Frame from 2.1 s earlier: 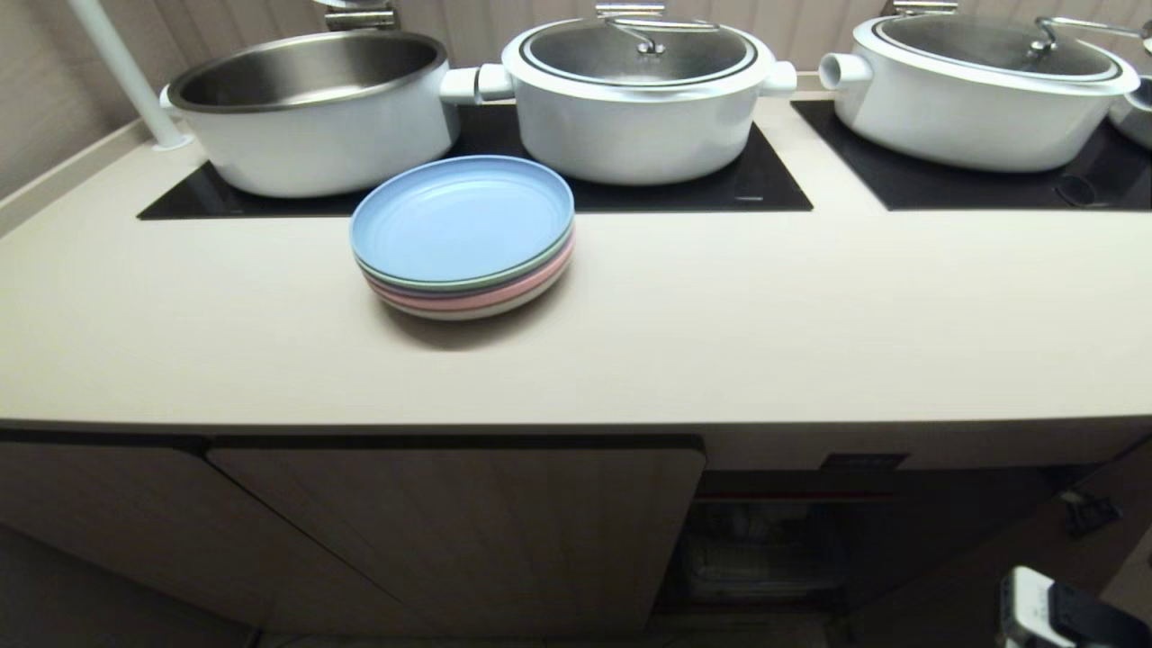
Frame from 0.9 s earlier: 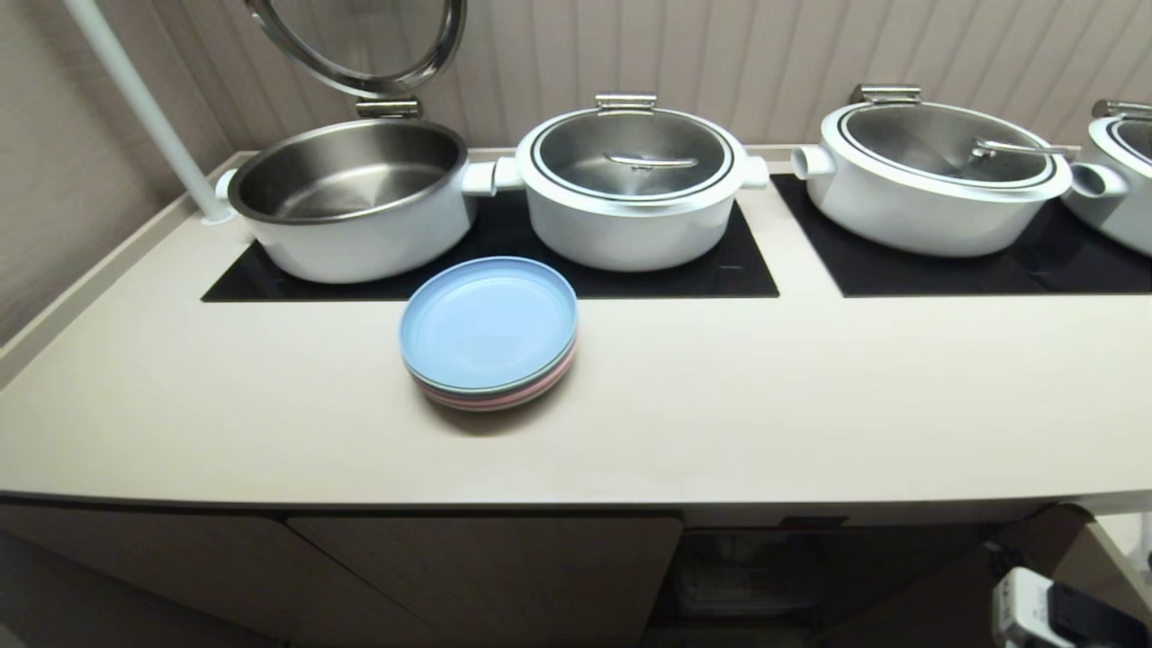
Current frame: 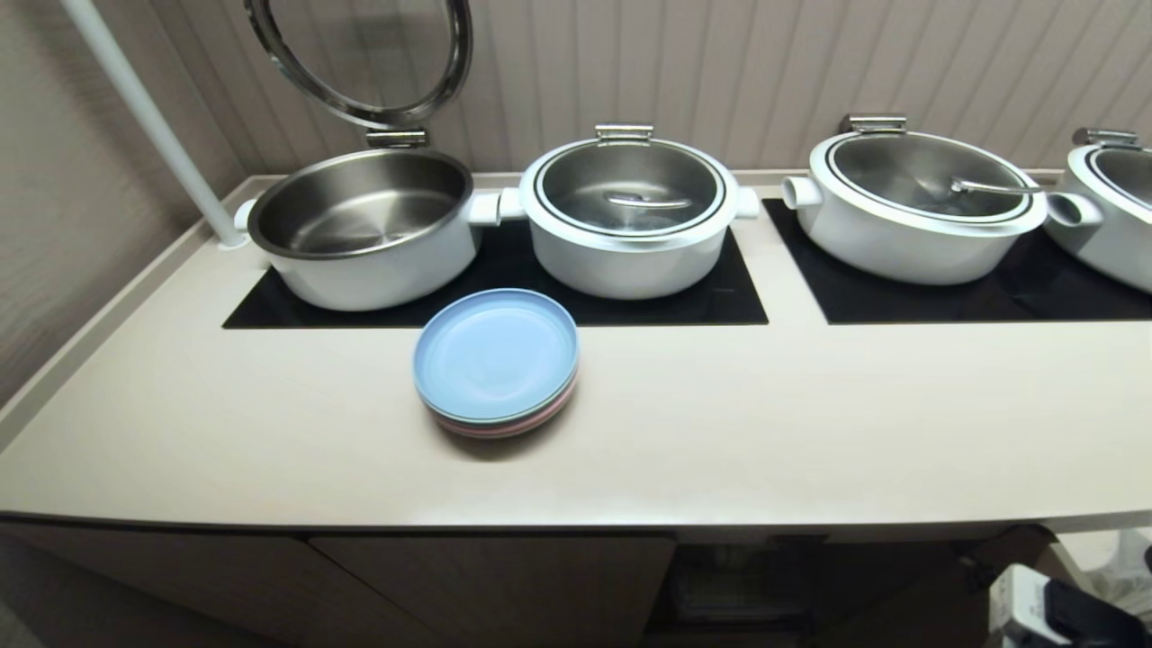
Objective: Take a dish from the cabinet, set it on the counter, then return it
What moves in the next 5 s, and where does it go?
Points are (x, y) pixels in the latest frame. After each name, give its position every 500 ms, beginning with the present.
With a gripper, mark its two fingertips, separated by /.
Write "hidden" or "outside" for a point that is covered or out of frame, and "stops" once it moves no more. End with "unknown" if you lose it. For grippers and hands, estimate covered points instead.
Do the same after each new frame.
white bowl: hidden hidden hidden hidden hidden hidden (868, 640) (859, 604) (832, 531) (821, 474) (820, 453)
robot's right gripper: outside outside outside outside outside outside (900, 629)/(901, 626) (885, 569)/(887, 567) (866, 506)/(869, 505) (859, 462)/(862, 462) (866, 448)/(869, 448)

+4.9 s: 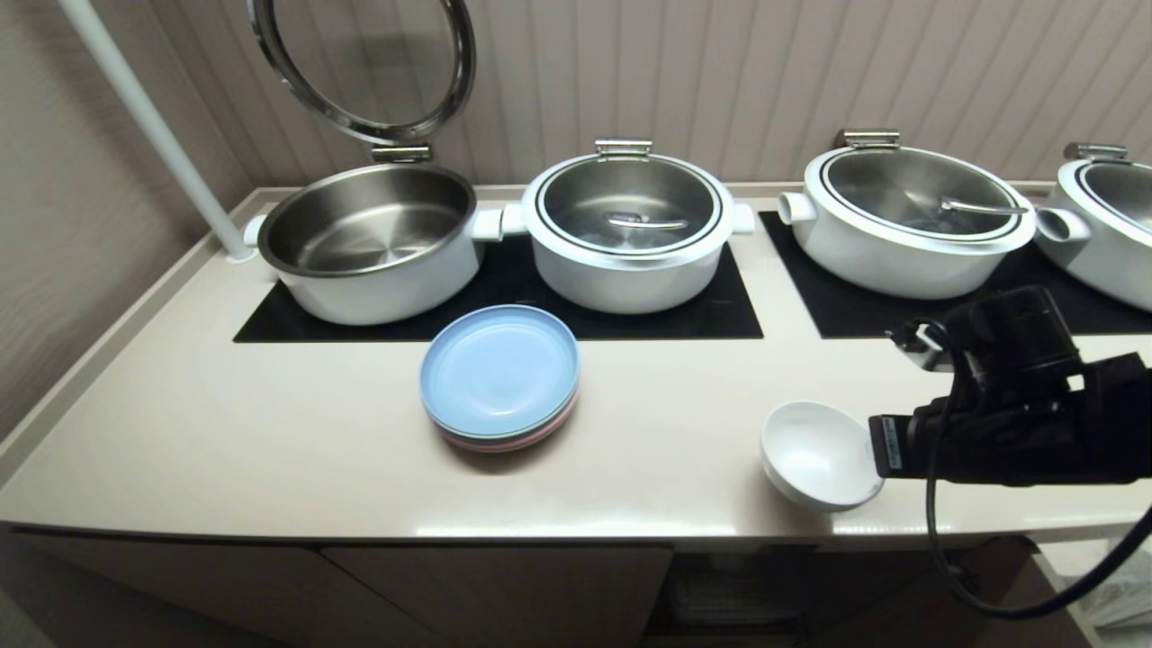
white bowl: (823, 455) (813, 447) (805, 440) (800, 435) stops
robot's right gripper: (865, 449)/(869, 449) (857, 441)/(860, 441) (846, 439)/(850, 440) (843, 440)/(846, 440) (839, 426)/(843, 426) (840, 431)/(843, 431) (840, 435)/(844, 436) (818, 431)/(860, 436) (802, 426)/(871, 433) (799, 423)/(878, 426) (823, 423)/(875, 420)

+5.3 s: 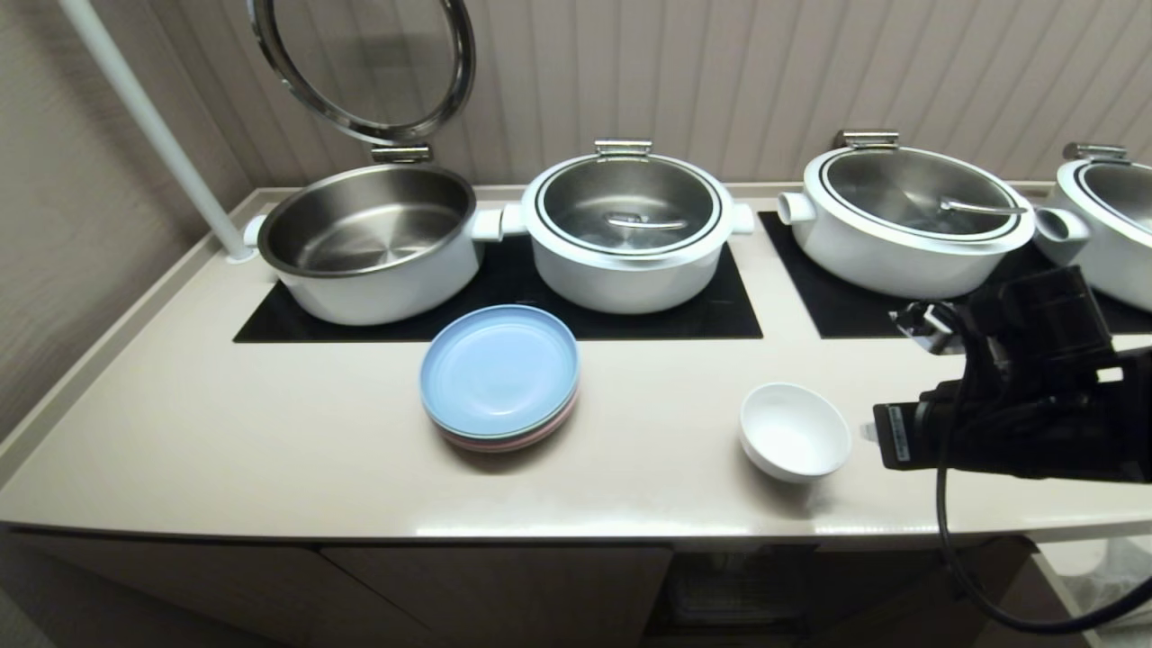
robot's right gripper: (866, 430)/(868, 430) (890, 390)/(894, 389) (915, 380)/(919, 380) (959, 392)/(963, 392) (1034, 468)/(1039, 468) (1145, 540)/(1149, 539) outside outside stops

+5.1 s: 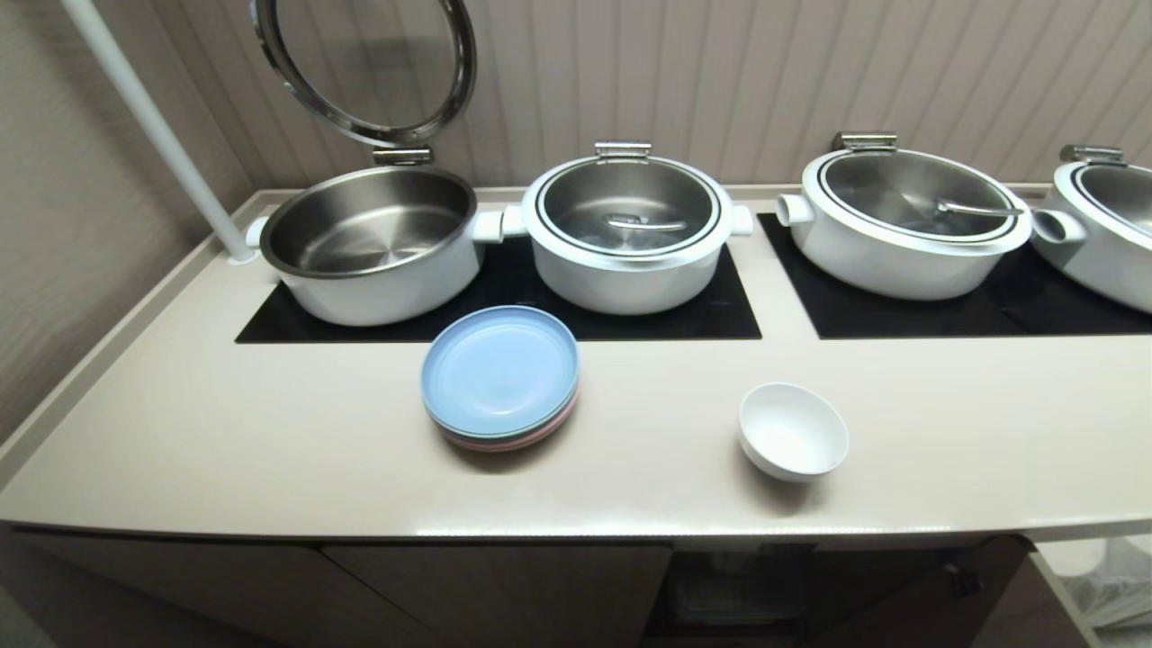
robot's right gripper: outside outside outside outside (1022, 443)/(1026, 442) (906, 371)/(909, 370) (874, 388)/(876, 387) (853, 387)/(856, 387) (836, 389)/(838, 388) (830, 385)/(833, 385) (810, 386)/(853, 381)

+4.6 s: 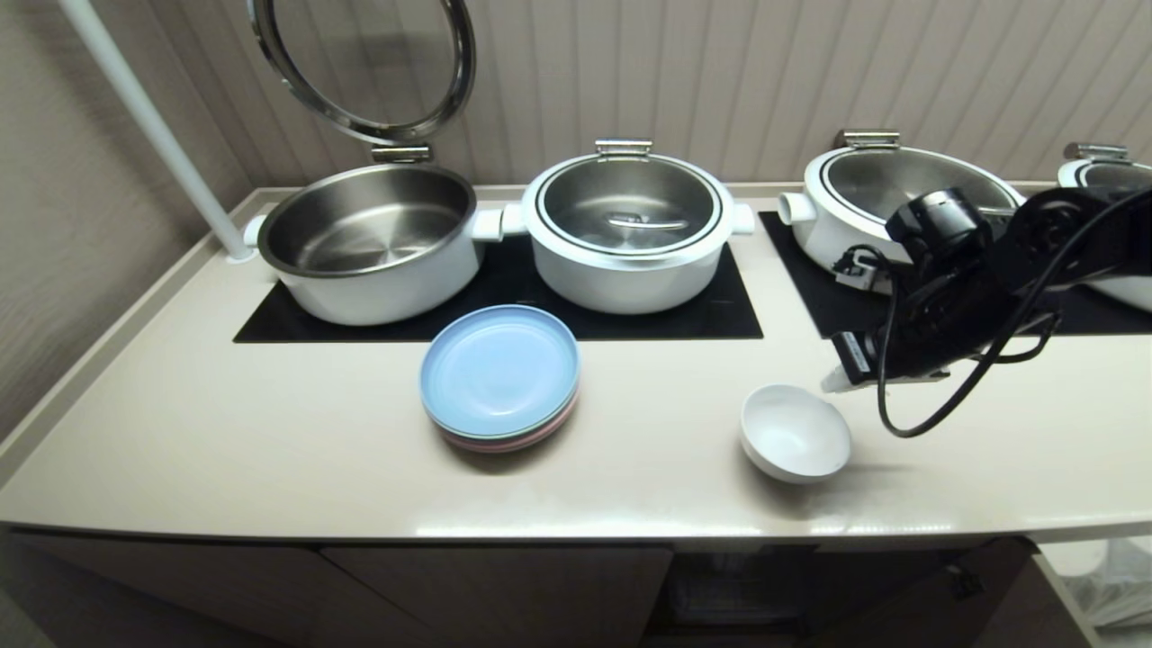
white bowl: (794, 432) (794, 432) (794, 432) (794, 432) (795, 431) (797, 429) (797, 428) (797, 428) (797, 427) (790, 416) (785, 407)
robot's right gripper: (827, 387)/(837, 386) (808, 387)/(855, 381) (804, 404)/(864, 390) (787, 416)/(850, 399) (790, 414)/(855, 399) (784, 414)/(848, 399) (782, 416)/(847, 400) (782, 417)/(847, 401) (783, 416)/(848, 400) (796, 415)/(836, 405) (813, 409)/(820, 407)

